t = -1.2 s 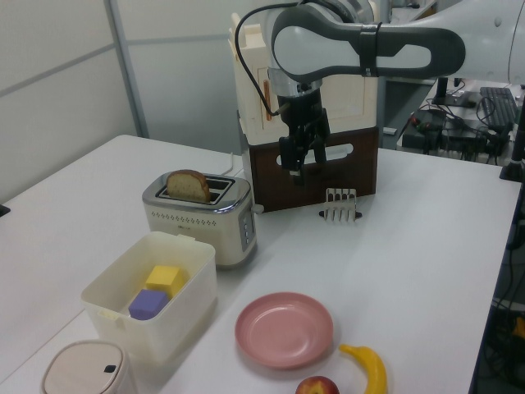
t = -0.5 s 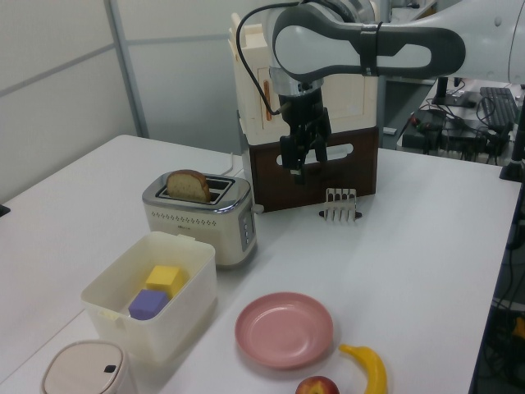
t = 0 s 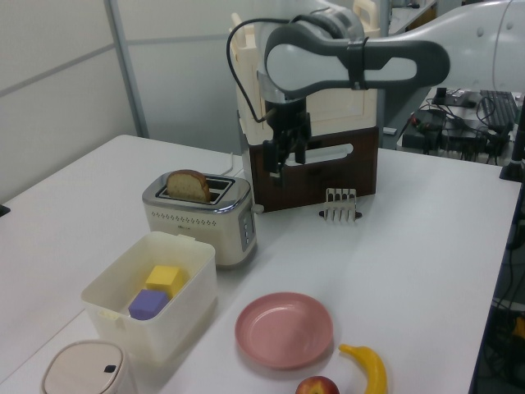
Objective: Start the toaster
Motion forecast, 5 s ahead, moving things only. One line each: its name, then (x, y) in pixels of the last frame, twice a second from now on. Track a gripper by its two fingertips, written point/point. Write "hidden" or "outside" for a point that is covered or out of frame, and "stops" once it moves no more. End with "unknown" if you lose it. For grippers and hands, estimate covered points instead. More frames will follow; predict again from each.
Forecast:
slice of bread: (189, 191) (189, 191) (189, 191) (189, 191) (189, 191) (190, 206) (191, 208) (191, 209) (188, 196) stops
toaster lever: (258, 209) (258, 209) (258, 209) (258, 209) (258, 209) (259, 224) (259, 227) (259, 229) (258, 214) (258, 209) (258, 209)
gripper: (300, 163)/(280, 184) (273, 170)/(255, 189) (268, 182)/(266, 184) (264, 191)/(264, 191) (258, 203)/(258, 203) (267, 221)/(267, 221) (267, 224)/(267, 224) (267, 225)/(267, 225) (258, 209)/(257, 209) (264, 190)/(264, 190) (282, 189)/(281, 190)

